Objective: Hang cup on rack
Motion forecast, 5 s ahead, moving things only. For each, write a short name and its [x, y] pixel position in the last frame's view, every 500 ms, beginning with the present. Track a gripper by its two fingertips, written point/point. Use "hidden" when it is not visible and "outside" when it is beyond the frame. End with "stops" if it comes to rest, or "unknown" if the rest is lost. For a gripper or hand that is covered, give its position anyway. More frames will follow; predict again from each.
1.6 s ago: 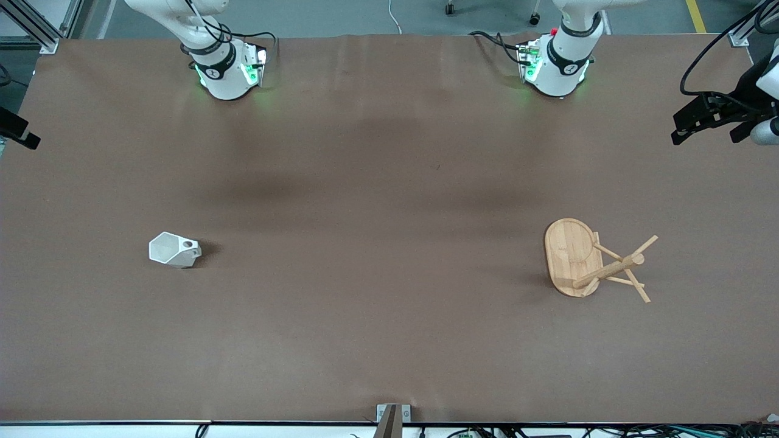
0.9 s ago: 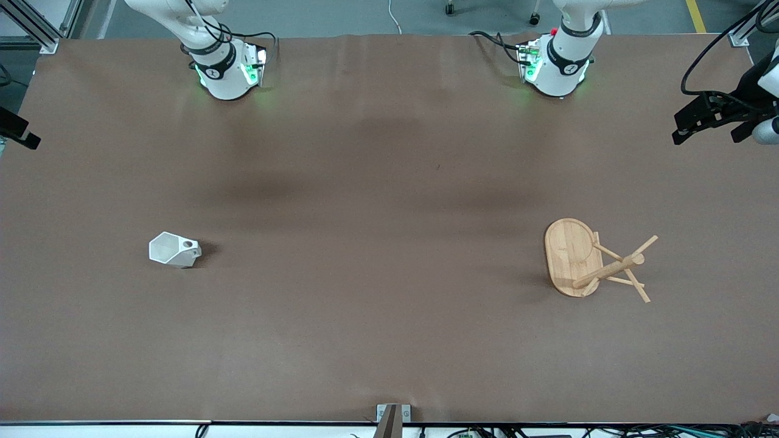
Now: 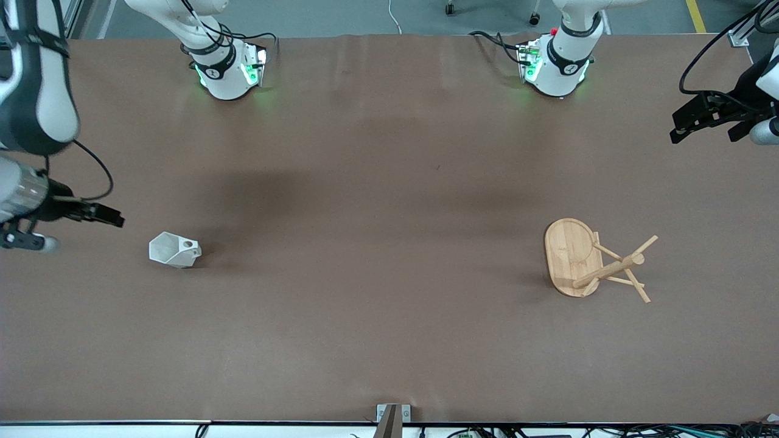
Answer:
white faceted cup: [174, 249] [174, 249] [174, 250] [175, 250] [181, 246] [223, 225] [310, 196] [353, 164] [396, 132] [418, 114] [422, 109]
robot's left gripper: [675, 139]/[728, 137] [674, 140]/[728, 138] [675, 140]/[728, 138] [676, 140]/[728, 138] [676, 140]/[728, 138] [664, 133]/[715, 133] [613, 124]/[663, 131] [495, 112]/[540, 134] [453, 96]/[486, 134] [436, 67]/[464, 108] [433, 83]/[459, 124]
robot's right gripper: [80, 216]/[118, 222] [118, 241]/[152, 244] [141, 248]/[166, 249] [155, 250]/[161, 251] [155, 248]/[158, 248] [207, 231]/[209, 230] [308, 200]/[309, 199] [369, 163]/[370, 162] [395, 135]/[397, 134] [408, 123]/[409, 121] [409, 121]/[410, 120]

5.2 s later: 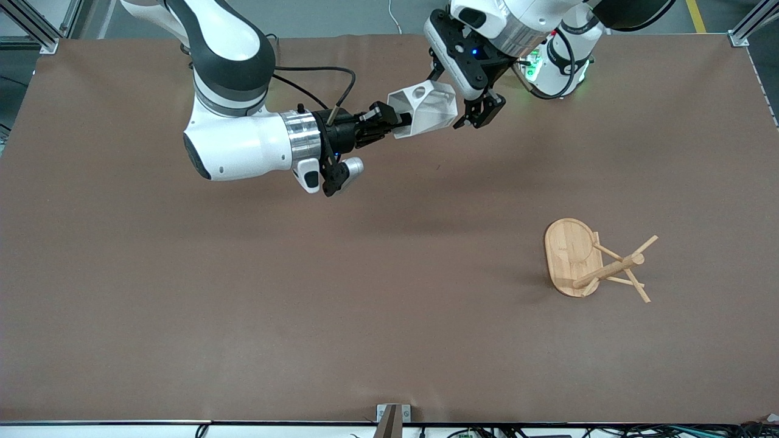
white faceted cup: [422, 108] [425, 103] [426, 103] [426, 103] [433, 115] [472, 165] [517, 191] [545, 203] [550, 211] [553, 222] [564, 237]
robot's left gripper: [431, 83]/[457, 124] [425, 83]/[449, 124] [424, 87]/[443, 122] [425, 88]/[443, 122] [432, 95]/[451, 128] [470, 143]/[494, 173] [509, 170]/[537, 189] [531, 177]/[560, 191] [537, 195]/[563, 205] [544, 199]/[569, 211] [552, 220]/[578, 231]
robot's right gripper: [410, 120]/[411, 118] [413, 114]/[415, 113] [414, 114]/[416, 112] [414, 114]/[416, 112] [396, 118]/[413, 103] [280, 187]/[305, 178] [125, 216]/[161, 219] [31, 168]/[77, 174] outside/[46, 135] outside/[39, 132] outside/[36, 130]

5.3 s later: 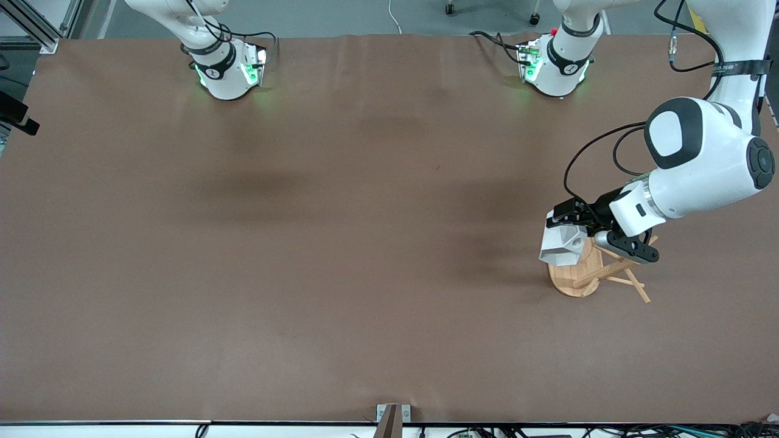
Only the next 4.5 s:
white faceted cup: [562, 243] [572, 250] [578, 254] [582, 256] [583, 258] [586, 261] [593, 267] stops
robot's left gripper: [550, 224]/[575, 235] [559, 232]/[584, 241] [563, 235]/[587, 244] [567, 237]/[590, 246] [570, 240]/[593, 248] [570, 240]/[598, 250] [583, 217]/[613, 225] [644, 176]/[687, 182] [666, 147]/[713, 148] [665, 134]/[716, 133]

